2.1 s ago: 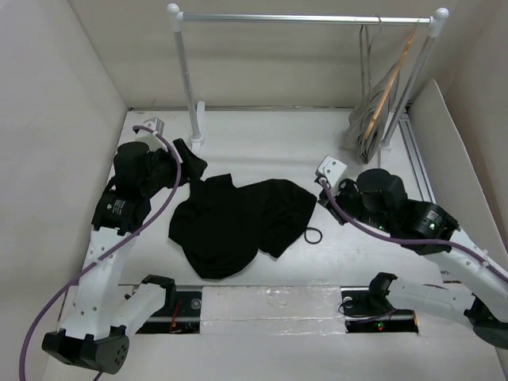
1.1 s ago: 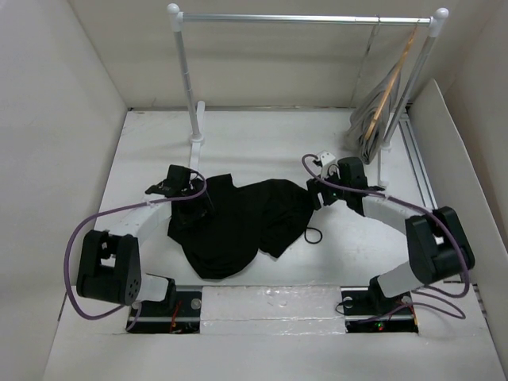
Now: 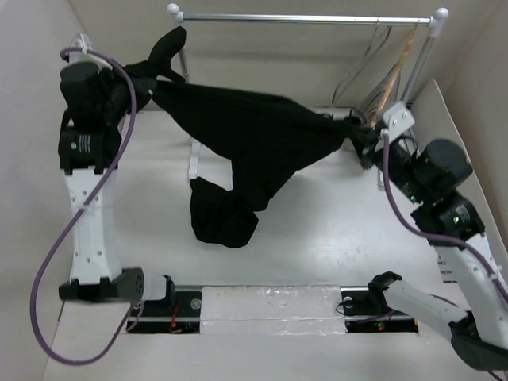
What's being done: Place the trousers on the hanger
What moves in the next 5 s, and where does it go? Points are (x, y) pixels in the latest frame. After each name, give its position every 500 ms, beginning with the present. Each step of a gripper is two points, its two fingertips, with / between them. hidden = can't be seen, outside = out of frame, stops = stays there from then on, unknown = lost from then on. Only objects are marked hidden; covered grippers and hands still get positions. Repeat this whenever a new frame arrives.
black trousers: (238, 147) (252, 207) (258, 232) (258, 232) (257, 231) (245, 211) (232, 192) (236, 206) (237, 210) stops
robot's left gripper: (151, 81)/(152, 81) (143, 184)/(145, 183) (134, 174)/(142, 167) (200, 190)/(216, 187) (219, 190)/(220, 190) (177, 110)/(178, 110) (109, 115)/(113, 109) (141, 165)/(152, 154) (224, 209)/(241, 208) (294, 220)/(314, 225) (325, 241)/(329, 243)
robot's right gripper: (349, 125)/(349, 125) (366, 219)/(366, 219) (378, 240)/(378, 240) (366, 230)/(366, 230) (358, 227)/(358, 227) (361, 202)/(361, 202) (359, 192)/(359, 192) (370, 212)/(370, 212) (345, 259)/(352, 247) (367, 208)/(367, 208) (362, 224)/(377, 227)

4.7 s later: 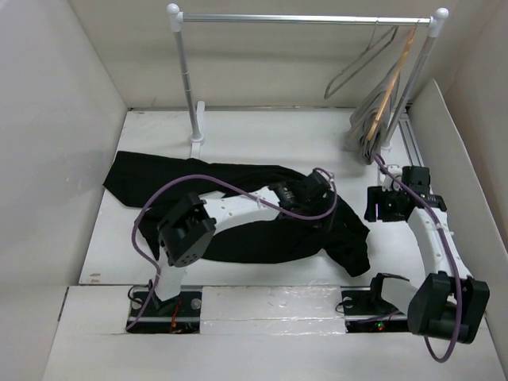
black trousers: (238, 211) (238, 211) (248, 207) (259, 202) stops
robot's left gripper: (309, 221)/(330, 228) (307, 252)/(307, 252) (296, 252)/(297, 252) (304, 250)/(319, 257) (210, 176)/(225, 168) (119, 212)/(123, 195) (127, 200)/(134, 185) (123, 192)/(128, 185) (126, 186)/(131, 181) (128, 190)/(135, 185) (133, 188)/(133, 188)
robot's right gripper: (364, 216)/(381, 216) (357, 225)/(370, 228) (368, 213)/(368, 213) (382, 149)/(399, 152) (343, 193)/(343, 193) (318, 233)/(325, 226) (314, 239)/(321, 231) (309, 238)/(317, 229) stops

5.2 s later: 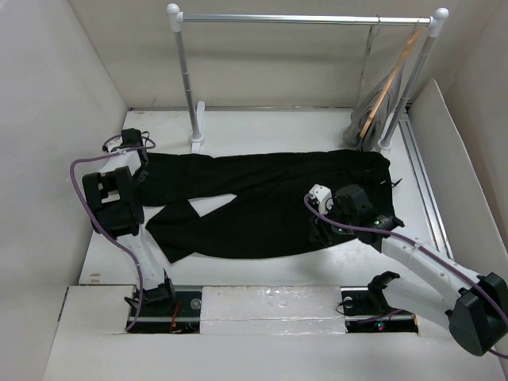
robot's left gripper: (131, 189)/(131, 189) (110, 202)/(117, 193) (149, 202)/(159, 194) (156, 224)/(167, 215) (156, 217)/(156, 217) (142, 190)/(144, 188) (150, 171)/(162, 161) (155, 203)/(165, 198) (160, 203)/(162, 202) (150, 195)/(150, 194) (136, 202)/(141, 197)
robot's right gripper: (309, 239)/(316, 230) (310, 237)/(317, 227) (313, 233)/(314, 232) (310, 236)/(315, 229) (309, 235)/(313, 227) (304, 235)/(308, 227) (307, 227)/(307, 227) (305, 232)/(308, 224) stops

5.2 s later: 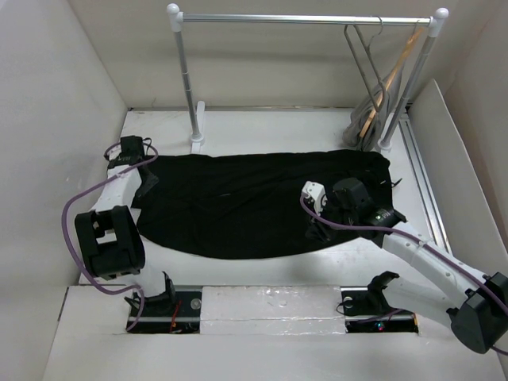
black trousers: (256, 202) (256, 202) (256, 202) (254, 202) (252, 203) (255, 202) (259, 200) (258, 197) (257, 196) (249, 203) (245, 207)
robot's left gripper: (143, 194)/(149, 189) (148, 194)/(154, 190) (151, 197)/(151, 197) (128, 197)/(128, 196) (94, 245)/(94, 245) (96, 205)/(96, 205) (109, 157)/(109, 156) (102, 149)/(102, 148) (80, 153)/(80, 152) (69, 157)/(69, 156) (64, 143)/(64, 143)
robot's right gripper: (304, 235)/(308, 227) (304, 236)/(308, 228) (304, 236)/(308, 228) (303, 235)/(307, 226) (300, 233)/(305, 223) (336, 207)/(338, 206) (379, 218)/(390, 223) (379, 215)/(386, 220) (390, 205)/(390, 205) (405, 204)/(405, 204) (372, 249)/(372, 249)

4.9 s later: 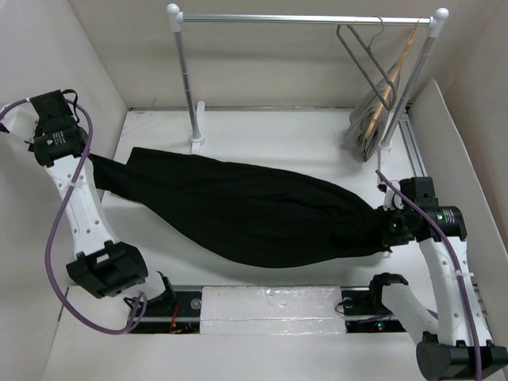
black trousers: (245, 209) (245, 203) (242, 188) (245, 184) (247, 181) (246, 184) (254, 180) stops
robot's left gripper: (63, 146)/(63, 146) (76, 142)/(76, 142) (94, 124)/(94, 123) (110, 130)/(110, 130) (104, 136)/(104, 135) (85, 143)/(85, 143) (106, 143)/(112, 137) (110, 189)/(121, 173) (136, 209)/(145, 190) (133, 192)/(134, 192) (129, 186)/(129, 186)
robot's right gripper: (379, 242)/(379, 242) (374, 235)/(374, 235) (393, 203)/(393, 203) (391, 181)/(391, 181) (396, 176)/(396, 176) (395, 170)/(395, 170) (392, 162)/(398, 165) (372, 167)/(382, 170) (333, 198)/(348, 196) (353, 209)/(371, 214) (375, 193)/(388, 206)

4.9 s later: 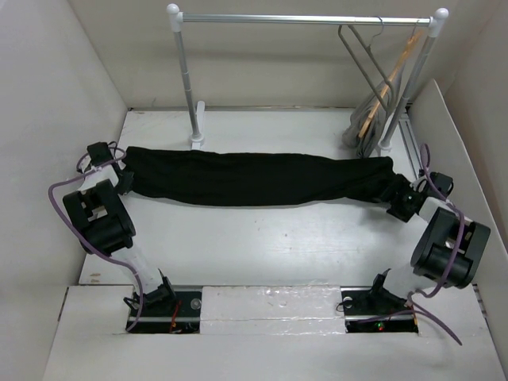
black trousers: (256, 178) (263, 183) (269, 191) (260, 218) (260, 223) (255, 223) stops
robot's left gripper: (129, 188)/(130, 188) (121, 180)/(121, 180) (112, 181)/(112, 181) (112, 219)/(114, 217) (126, 199)/(140, 182) (186, 203)/(199, 195) (164, 218)/(175, 206) (196, 198)/(209, 189) (210, 202)/(224, 196) (214, 216)/(227, 211) (216, 215)/(229, 211)
robot's right gripper: (373, 196)/(387, 209) (388, 198)/(389, 198) (407, 207)/(407, 207) (408, 231)/(415, 240) (410, 199)/(428, 214) (382, 201)/(401, 209) (376, 190)/(390, 194) (399, 194)/(425, 204) (381, 198)/(404, 209) (378, 204)/(397, 211) (382, 216)/(386, 218)

